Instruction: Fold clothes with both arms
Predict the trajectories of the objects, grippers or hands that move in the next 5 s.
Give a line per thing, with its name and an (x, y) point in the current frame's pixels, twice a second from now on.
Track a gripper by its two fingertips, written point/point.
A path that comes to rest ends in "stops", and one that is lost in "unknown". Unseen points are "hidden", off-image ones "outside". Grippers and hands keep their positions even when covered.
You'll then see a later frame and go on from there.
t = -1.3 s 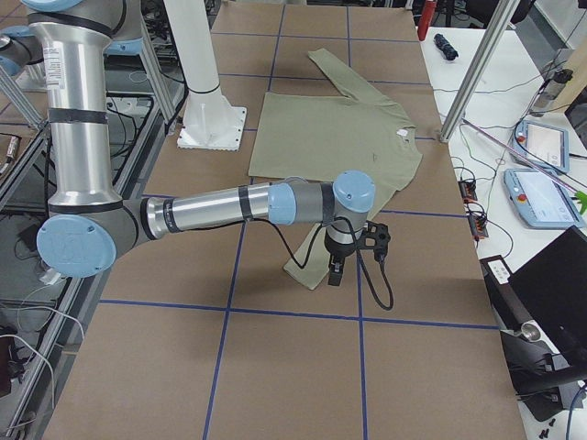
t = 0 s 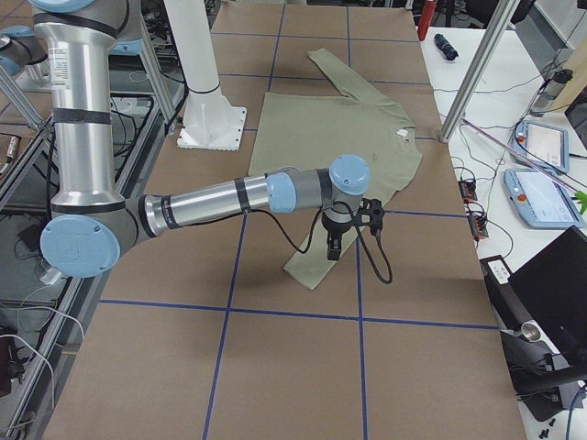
robot's right gripper: (331, 227)/(331, 256) (319, 224)/(322, 252) (317, 240)/(318, 267) (324, 256)/(324, 283) (321, 263)/(321, 290) (316, 266)/(316, 293) (313, 271)/(312, 296) (311, 274)/(311, 298) (311, 283)/(311, 289) (315, 276)/(315, 276) (326, 232)/(326, 232)

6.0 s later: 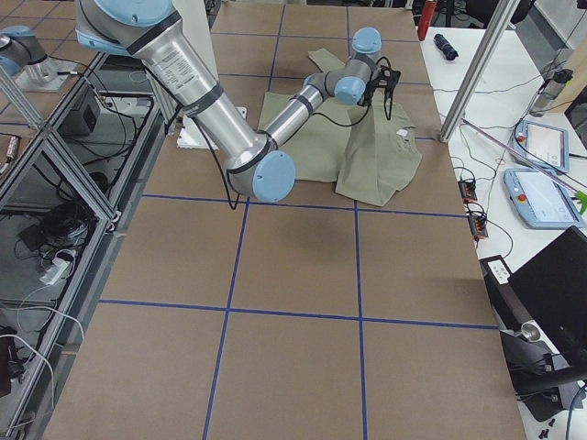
robot's left gripper: outside outside outside outside/(341, 4) (340, 20)/(337, 25) (333, 36)/(331, 40) (327, 43)/(326, 47) (325, 47)/(324, 51) stops
robot's right gripper: (368, 104)/(368, 105) (364, 82)/(364, 83) (361, 81)/(361, 82) (364, 72)/(358, 83) (366, 60)/(356, 78) (364, 84)/(354, 105) (360, 93)/(350, 114) stops

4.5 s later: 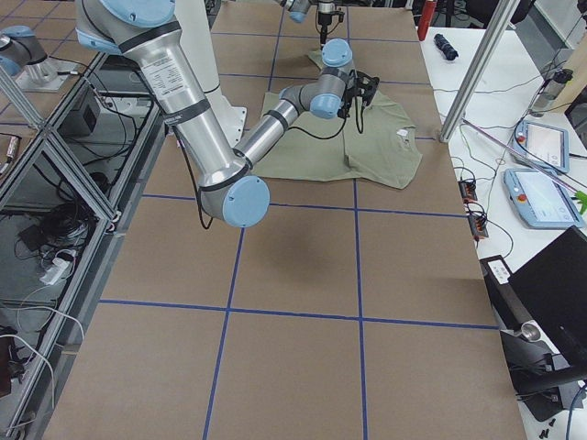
robot's left gripper: (323, 49)/(322, 52) (323, 50)/(322, 52) (322, 51)/(322, 52) (322, 50)/(322, 52) (322, 50)/(322, 52) (322, 50)/(322, 52) (322, 51)/(322, 51) (328, 49)/(328, 49) (340, 57)/(340, 57) (357, 72)/(357, 72) (372, 109)/(372, 109)
robot's right gripper: (358, 94)/(348, 116) (358, 93)/(348, 115) (358, 93)/(348, 114) (358, 92)/(348, 113) (358, 91)/(348, 113) (358, 92)/(348, 114) (358, 93)/(348, 114) (360, 103)/(349, 125) (362, 131)/(353, 154) (356, 160)/(349, 184) (352, 172)/(345, 198)

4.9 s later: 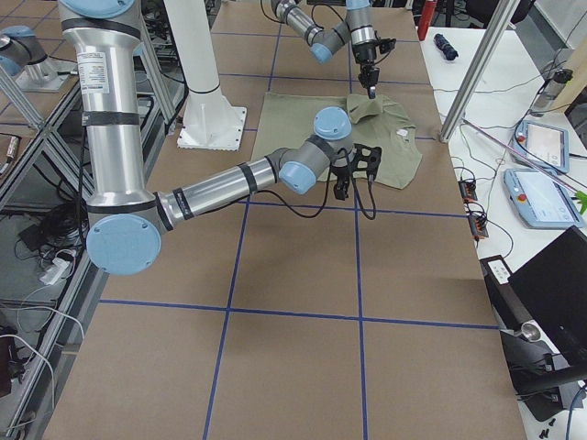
robot's left gripper: (371, 100)/(372, 99) (367, 135)/(367, 135) (358, 147)/(360, 147) (344, 130)/(351, 128) (327, 97)/(332, 96) (316, 73)/(317, 74) (315, 67)/(315, 70) stops
robot's right gripper: (353, 170)/(346, 196) (352, 176)/(344, 202) (350, 177)/(343, 203) (343, 169)/(335, 195) (320, 156)/(311, 178) (293, 152)/(283, 170) (274, 150)/(262, 167) (264, 156)/(250, 172) (256, 162)/(243, 176) (255, 165)/(243, 177) (253, 169)/(246, 177)

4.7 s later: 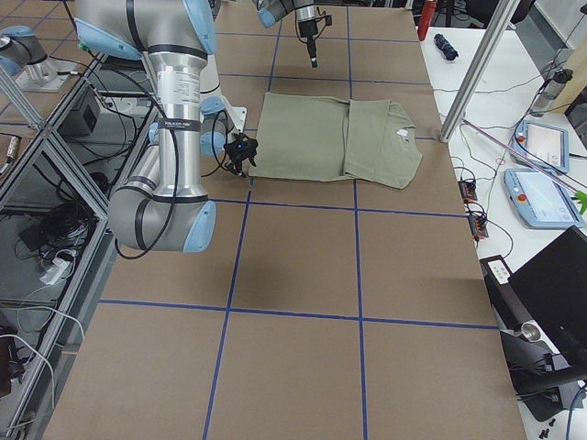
robot's left gripper: (315, 67)/(315, 69) (315, 67)/(315, 69) (313, 68)/(315, 70) (297, 76)/(300, 80) (275, 85)/(278, 91) (271, 89)/(274, 95) (268, 91)/(270, 97) (267, 93)/(268, 98) (266, 96)/(266, 96) (257, 92)/(257, 92) (255, 85)/(255, 85)
robot's right gripper: (254, 167)/(244, 177) (249, 173)/(247, 176) (247, 171)/(247, 171) (247, 167)/(247, 167) (247, 167)/(247, 167) (247, 167)/(247, 167) (247, 167)/(247, 167) (247, 166)/(247, 167) (247, 166)/(247, 166) (244, 161)/(244, 161) (244, 154)/(244, 154)

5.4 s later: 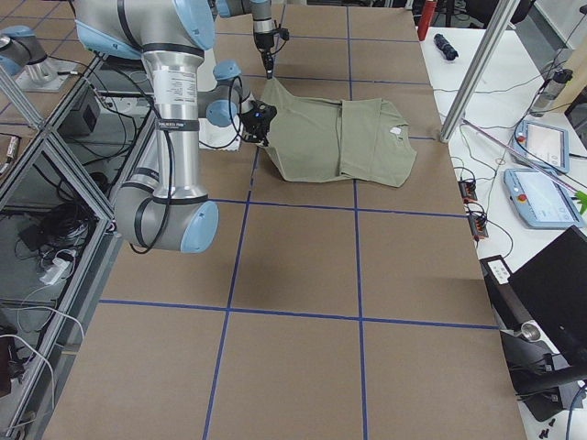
olive green long-sleeved shirt: (338, 137) (349, 137) (358, 137) (361, 138) (364, 139) stops
robot's left gripper: (271, 80)/(271, 80) (310, 80)/(310, 80) (344, 69)/(344, 69) (362, 82)/(362, 82) (373, 92)/(373, 92) (375, 92)/(376, 92) (377, 90)/(377, 90) (377, 90)/(378, 91) (378, 89)/(379, 90) (378, 82)/(379, 83) (373, 79)/(374, 80)
robot's right gripper: (267, 145)/(267, 145) (309, 143)/(309, 143) (351, 150)/(351, 150) (378, 162)/(377, 162) (390, 170)/(390, 170) (396, 175)/(396, 175) (394, 179)/(394, 179) (393, 179)/(393, 179) (395, 176)/(392, 179) (390, 163)/(384, 173) (356, 166)/(347, 179)

